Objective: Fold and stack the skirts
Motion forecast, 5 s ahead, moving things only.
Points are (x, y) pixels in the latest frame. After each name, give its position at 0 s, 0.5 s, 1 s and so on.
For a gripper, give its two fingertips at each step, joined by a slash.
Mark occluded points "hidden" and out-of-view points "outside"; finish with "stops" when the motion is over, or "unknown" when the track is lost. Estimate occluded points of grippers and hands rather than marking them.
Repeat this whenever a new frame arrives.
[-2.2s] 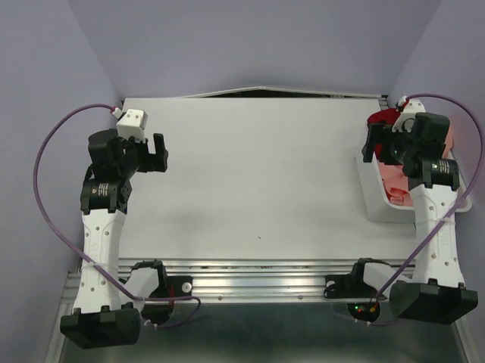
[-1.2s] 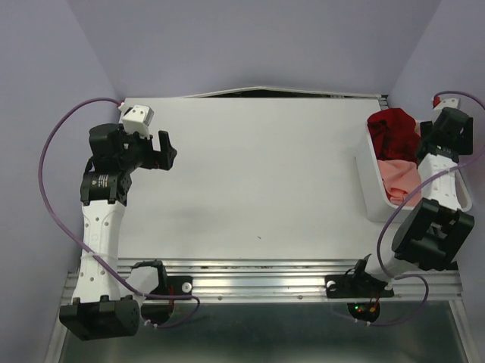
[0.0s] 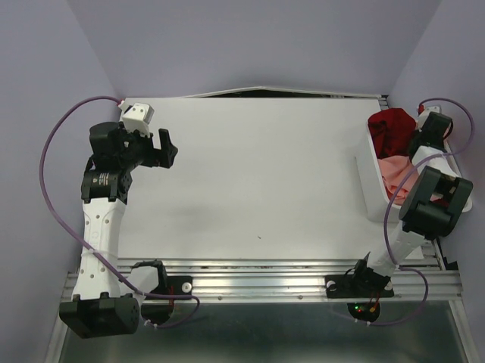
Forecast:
pink pleated skirt: (412, 173) (413, 166) (438, 110) (349, 100) (257, 179) (232, 216) (234, 216) (236, 216) (242, 204) (252, 183) (246, 177)
robot's left gripper: (152, 143)/(177, 149) (153, 142)/(178, 147) (151, 129)/(174, 131) (143, 119)/(165, 121) (139, 122)/(162, 127) (150, 159)/(169, 172) (210, 180)/(218, 199) (222, 185)/(231, 200) (230, 194)/(232, 197) (220, 157)/(220, 157) (208, 183)/(208, 183)
robot's right gripper: (440, 151)/(440, 151) (462, 121)/(463, 121) outside outside (246, 186)/(247, 185) (228, 189)/(243, 170) (271, 168)/(285, 160) (264, 183)/(274, 181) (269, 181)/(269, 181) (300, 140)/(300, 140) (301, 168)/(315, 165)

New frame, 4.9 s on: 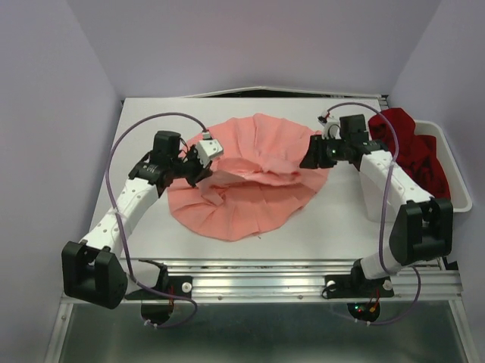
pink pleated skirt: (247, 175) (242, 181) (242, 180) (242, 180) (242, 180) (242, 180) (238, 178) (236, 134) (239, 138) (248, 148) (252, 168)
robot's left gripper: (212, 173)/(212, 173) (202, 190)/(202, 190) (208, 184)/(208, 184) (207, 184)/(207, 184) (208, 183)/(208, 183) (207, 182)/(207, 182) (188, 153)/(188, 153) (164, 99)/(164, 99) (170, 103)/(170, 103) (176, 118)/(176, 118) (183, 141)/(183, 141)
robot's right gripper: (299, 166)/(309, 165) (299, 178)/(310, 163) (289, 208)/(288, 191) (280, 208)/(275, 196) (283, 212)/(276, 202) (275, 200)/(275, 200) (277, 144)/(277, 144) (297, 74)/(297, 74) (303, 77)/(303, 77) (310, 88)/(310, 88) (323, 102)/(323, 102)

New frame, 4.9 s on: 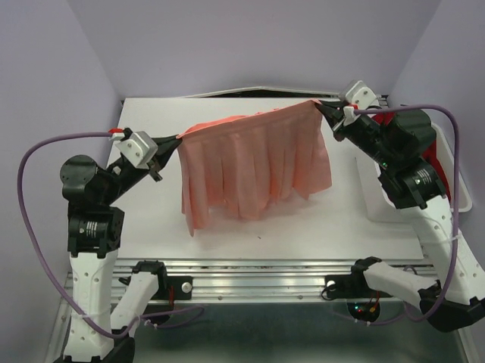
pink pleated skirt: (254, 163) (247, 184) (239, 184) (236, 178) (236, 179) (235, 179) (231, 185) (227, 193) (227, 193) (233, 193) (236, 201)
robot's left gripper: (181, 136)/(181, 136) (189, 136)/(189, 136) (192, 135)/(192, 135) (166, 127)/(184, 129) (166, 163)/(178, 164) (170, 169)/(179, 169) (168, 157)/(177, 158) (165, 165)/(178, 167) (174, 176)/(175, 177) (175, 135)/(191, 140) (195, 135)/(210, 151)
robot's right gripper: (321, 98)/(321, 98) (303, 120)/(303, 120) (276, 122)/(277, 121) (273, 115)/(292, 101) (281, 158)/(293, 148) (292, 179)/(299, 173) (274, 207)/(278, 205) (276, 152)/(291, 146) (277, 158)/(283, 156) (289, 169)/(289, 169) (295, 175)/(310, 167)

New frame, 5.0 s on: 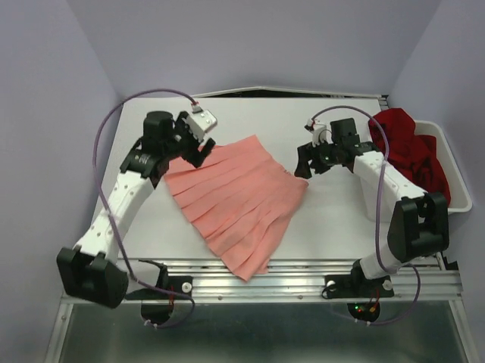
pink pleated skirt: (236, 201) (236, 201) (233, 197) (230, 194) (229, 193) (229, 193) (230, 194) (233, 197) (235, 200) (235, 201) (235, 194)
robot's left gripper: (195, 135)/(211, 152) (218, 181)/(228, 200) (233, 199)/(240, 220) (257, 235)/(259, 254) (271, 238)/(277, 254) (275, 250)/(282, 265) (267, 249)/(274, 267) (264, 238)/(269, 249) (197, 153)/(209, 157) (210, 170)/(216, 172) (220, 140)/(234, 149)
robot's right gripper: (296, 175)/(310, 167) (306, 202)/(301, 184) (292, 203)/(292, 203) (279, 167)/(279, 167) (277, 170)/(277, 170) (277, 171)/(277, 171) (278, 172)/(278, 172) (281, 177)/(281, 177) (296, 200)/(296, 200) (298, 214)/(298, 214) (289, 222)/(289, 222)

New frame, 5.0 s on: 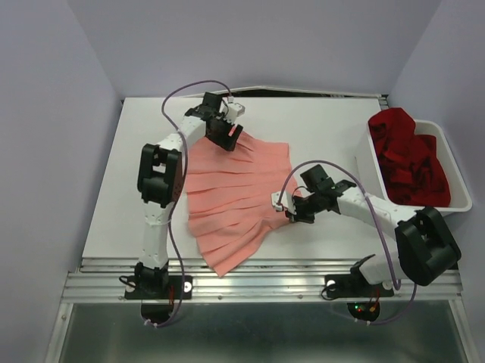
pink pleated skirt: (235, 194) (235, 194) (235, 194) (235, 194) (234, 188) (237, 182) (237, 178) (234, 175) (233, 171) (235, 168) (236, 167)
robot's left gripper: (220, 140)/(234, 149) (205, 191)/(212, 213) (222, 227)/(222, 248) (226, 243)/(224, 263) (220, 244)/(220, 244) (216, 219)/(216, 219) (208, 197)/(208, 197) (206, 149)/(206, 149) (212, 134)/(212, 134) (212, 126)/(216, 131) (190, 118)/(208, 129)
robot's right gripper: (289, 222)/(289, 222) (290, 217)/(290, 217) (278, 203)/(278, 203) (278, 205)/(278, 205) (280, 203)/(280, 203) (287, 191)/(287, 191) (287, 187)/(287, 187) (280, 167)/(280, 167) (281, 161)/(281, 161) (282, 165)/(282, 165) (280, 164)/(290, 154)

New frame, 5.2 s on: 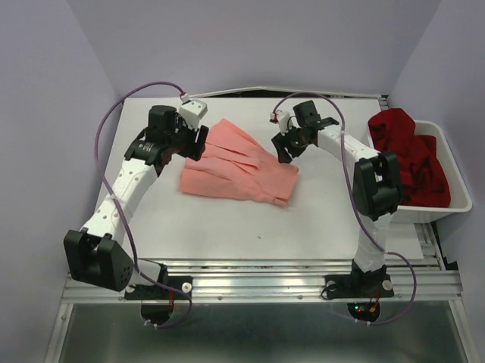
pink pleated skirt: (236, 167) (241, 171) (245, 176) (248, 180) (248, 180) (248, 180) (248, 180) (248, 179) stops
robot's left gripper: (189, 141)/(205, 148) (201, 184)/(208, 185) (202, 143)/(212, 145) (206, 135)/(221, 141) (259, 184)/(270, 190) (264, 201)/(273, 206) (264, 201)/(270, 204) (267, 199)/(267, 199) (278, 195)/(278, 195) (277, 201)/(277, 201) (276, 204)/(276, 204)
robot's right gripper: (279, 162)/(288, 153) (285, 183)/(285, 183) (261, 220)/(267, 215) (275, 181)/(284, 180) (278, 196)/(285, 198) (271, 200)/(276, 201) (270, 201)/(278, 203) (273, 204)/(273, 204) (272, 204)/(272, 204) (276, 201)/(280, 202) (287, 174)/(293, 175)

